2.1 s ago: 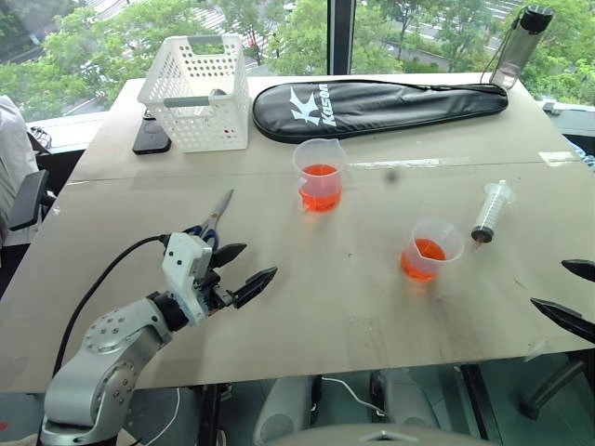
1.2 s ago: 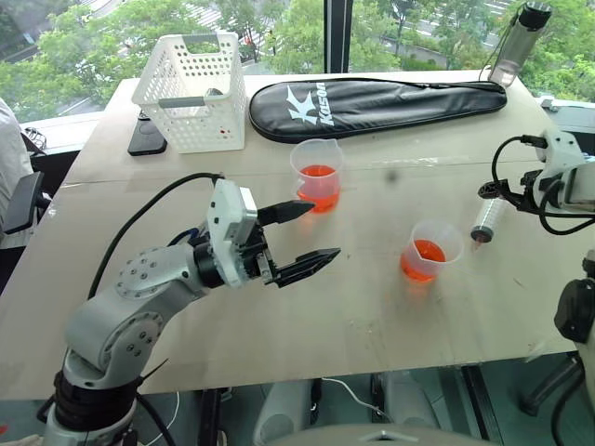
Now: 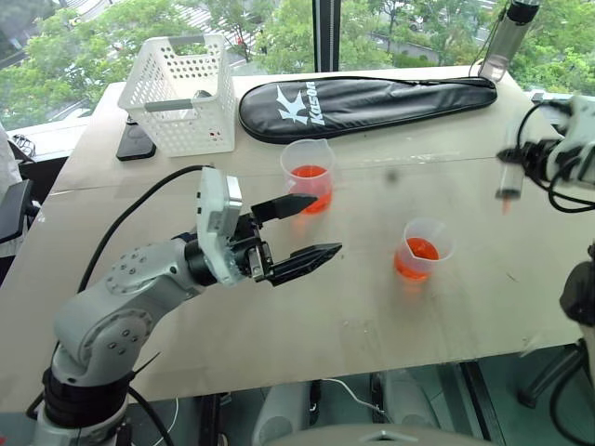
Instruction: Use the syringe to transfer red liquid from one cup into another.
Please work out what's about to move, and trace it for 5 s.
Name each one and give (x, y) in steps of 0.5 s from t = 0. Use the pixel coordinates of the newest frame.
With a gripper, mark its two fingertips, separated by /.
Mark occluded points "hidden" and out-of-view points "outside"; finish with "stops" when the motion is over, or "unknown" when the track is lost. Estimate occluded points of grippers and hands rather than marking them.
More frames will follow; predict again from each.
clear plastic syringe: (512, 160) (425, 93) (337, 59) (306, 59) (295, 88) (285, 107) (291, 121) (286, 129) (289, 130) (291, 134) (286, 144)
left gripper: (318, 197)/(342, 244) (309, 185)/(332, 220) (270, 172)/(300, 196) (247, 167)/(283, 185) (229, 160)/(268, 176) (206, 137)/(249, 150) (178, 93)/(223, 102) (219, 94)/(259, 104) (261, 106)/(283, 113) (268, 111)/(283, 115) (271, 118)/(290, 124)
right gripper: (496, 155)/(523, 146) (405, 95)/(439, 89) (316, 45)/(357, 43) (285, 44)/(323, 45) (276, 78)/(308, 73) (267, 107)/(297, 99) (275, 124)/(302, 117) (272, 137)/(298, 127) (274, 136)/(300, 127) (271, 139)/(302, 132) (261, 151)/(297, 142)

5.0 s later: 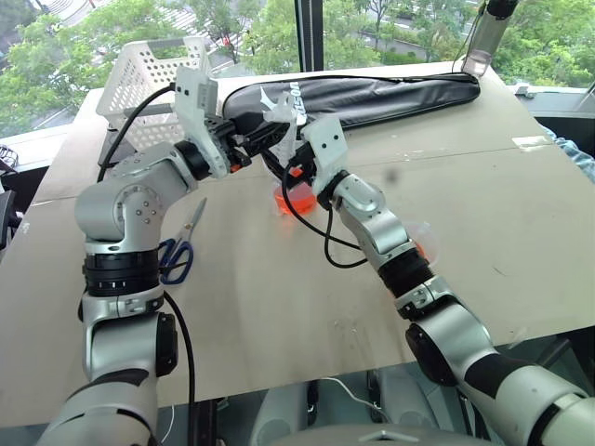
left gripper: (271, 118)/(290, 124) (268, 119)/(292, 130) (267, 124)/(292, 135) (266, 127)/(288, 138) (264, 128)/(282, 139) (254, 120)/(274, 128) (241, 124)/(263, 130) (231, 150)/(252, 158) (232, 152)/(254, 164) (230, 135)/(252, 144) (237, 106)/(256, 112)
right gripper: (261, 151)/(297, 142) (271, 149)/(297, 141) (265, 158)/(298, 147) (266, 154)/(294, 140) (266, 148)/(289, 131) (259, 144)/(290, 129) (253, 147)/(293, 135) (252, 155)/(291, 141) (258, 156)/(291, 141) (266, 140)/(295, 130) (266, 127)/(298, 120)

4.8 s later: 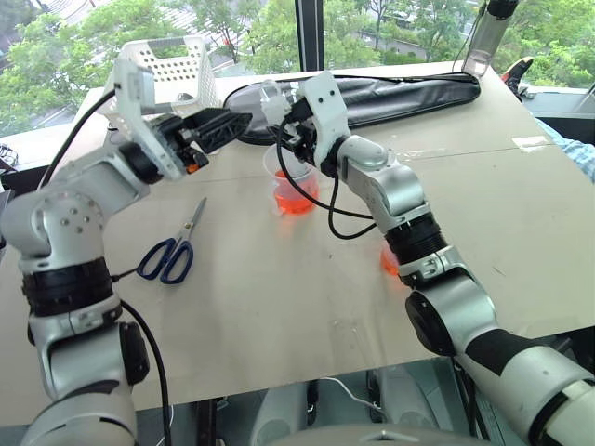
clear plastic syringe: (287, 136) (286, 134) (286, 135) (285, 135) (287, 137) (291, 136) (293, 134) (292, 133) (291, 131) (294, 121) (314, 115)
left gripper: (232, 110)/(252, 114) (243, 100)/(263, 110) (253, 88)/(269, 97) (259, 82)/(273, 90) (266, 85)/(277, 92) (270, 83)/(280, 90) (269, 80)/(279, 87) (268, 77)/(278, 84) (250, 74)/(267, 84) (221, 81)/(244, 92) (211, 115)/(233, 123)
right gripper: (267, 127)/(298, 121) (265, 125)/(297, 119) (264, 125)/(297, 119) (264, 126)/(297, 120) (267, 130)/(300, 124) (270, 129)/(303, 123) (272, 129)/(304, 123) (272, 131)/(304, 124) (272, 131)/(304, 124) (275, 115)/(309, 109) (299, 101)/(332, 100)

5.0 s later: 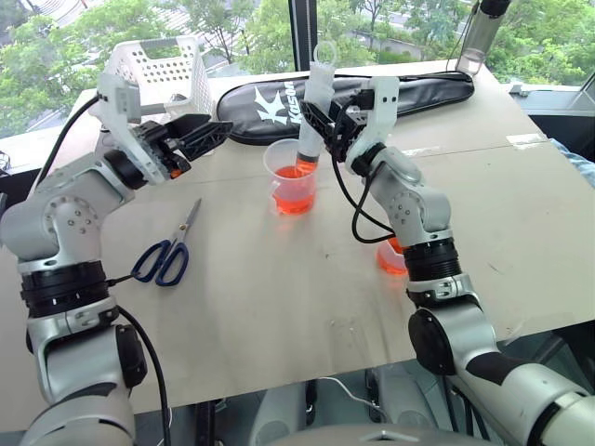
clear plastic syringe: (314, 115) (309, 102) (312, 84) (390, 64) (430, 141) (441, 165) (444, 173) (448, 168) (436, 171) (433, 178) (441, 177)
left gripper: (211, 115)/(233, 123) (214, 116)/(237, 124) (220, 116)/(242, 123) (306, 107)/(325, 127) (355, 68)/(378, 88) (414, 61)/(443, 96) (438, 86)/(452, 106) (450, 93)/(456, 101) (451, 85)/(464, 109) (452, 98)/(462, 117) (451, 91)/(464, 114)
right gripper: (299, 101)/(332, 100) (296, 85)/(328, 88) (304, 60)/(337, 69) (380, 37)/(421, 45) (412, 126)/(457, 120) (420, 156)/(468, 149) (424, 163)/(468, 153) (428, 158)/(470, 151) (415, 160)/(456, 151) (413, 168)/(456, 163) (419, 167)/(463, 163)

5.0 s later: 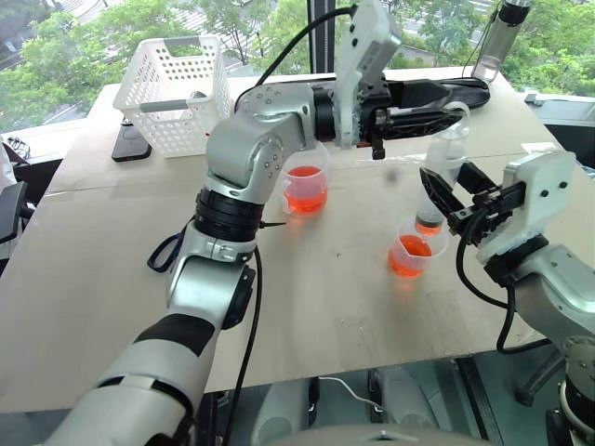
clear plastic syringe: (441, 177) (445, 175) (443, 170) (433, 180) (425, 194) (430, 201) (456, 186) (466, 178) (462, 177) (444, 179) (374, 199)
left gripper: (451, 91)/(464, 114) (452, 100)/(462, 115) (453, 98)/(460, 107) (443, 111)/(451, 120) (436, 130)/(443, 140) (440, 140)/(446, 151) (414, 136)/(426, 167) (412, 156)/(425, 196) (440, 161)/(451, 195) (444, 169)/(453, 197) (379, 190)/(387, 209)
right gripper: (419, 167)/(463, 163) (425, 165)/(468, 160) (421, 159)/(462, 152) (413, 168)/(454, 162) (407, 177)/(448, 171) (411, 185)/(452, 178) (437, 167)/(483, 164) (449, 157)/(496, 156) (443, 156)/(492, 155) (438, 168)/(489, 159) (444, 222)/(484, 192)

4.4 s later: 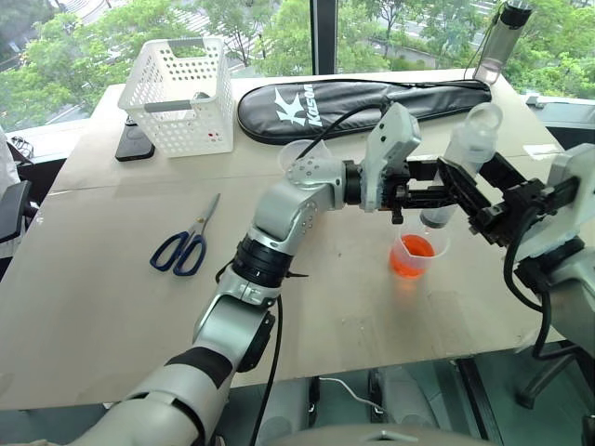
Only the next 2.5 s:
clear plastic syringe: (457, 176) (388, 195) (319, 214) (260, 236) (267, 244) (273, 251)
left gripper: (457, 164)/(467, 194) (392, 186)/(400, 206) (327, 207)/(333, 218) (271, 230)/(276, 234) (255, 228)/(268, 239) (239, 227)/(261, 244)
right gripper: (437, 157)/(490, 152) (443, 211)/(485, 185) (449, 266)/(480, 218) (455, 320)/(474, 253) (465, 317)/(487, 258) (476, 315)/(500, 264)

